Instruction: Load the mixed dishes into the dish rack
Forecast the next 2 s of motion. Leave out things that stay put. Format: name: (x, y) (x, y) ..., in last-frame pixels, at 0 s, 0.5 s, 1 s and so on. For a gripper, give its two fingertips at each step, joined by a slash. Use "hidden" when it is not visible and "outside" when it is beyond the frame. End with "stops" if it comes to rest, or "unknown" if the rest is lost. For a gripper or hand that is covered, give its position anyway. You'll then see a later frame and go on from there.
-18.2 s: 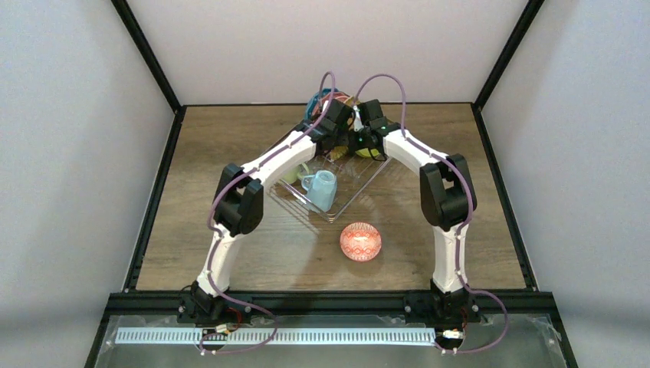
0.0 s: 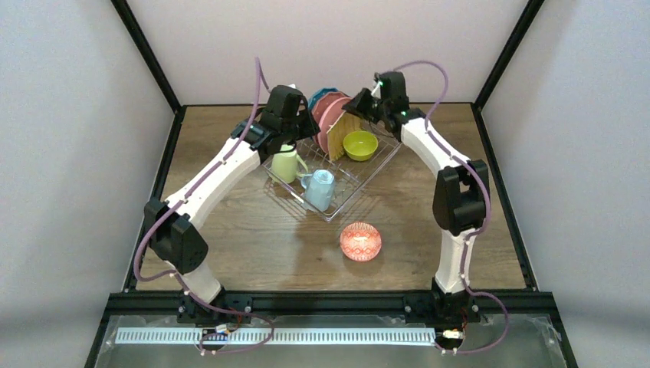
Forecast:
right gripper: (346, 111)/(343, 106) (340, 140)/(339, 128) (340, 150)/(338, 138) stops

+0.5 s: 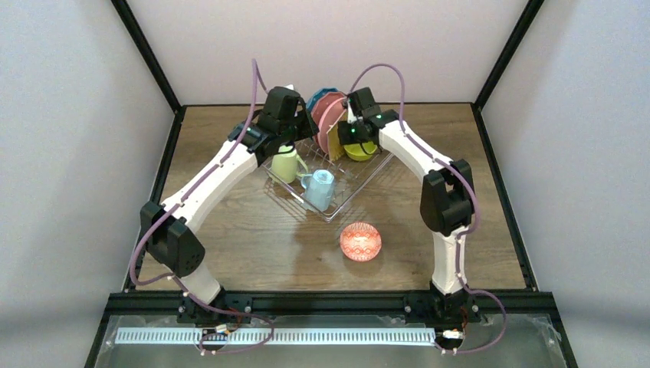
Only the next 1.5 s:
right gripper: (340, 140)/(339, 128) (340, 150)/(338, 138) stops

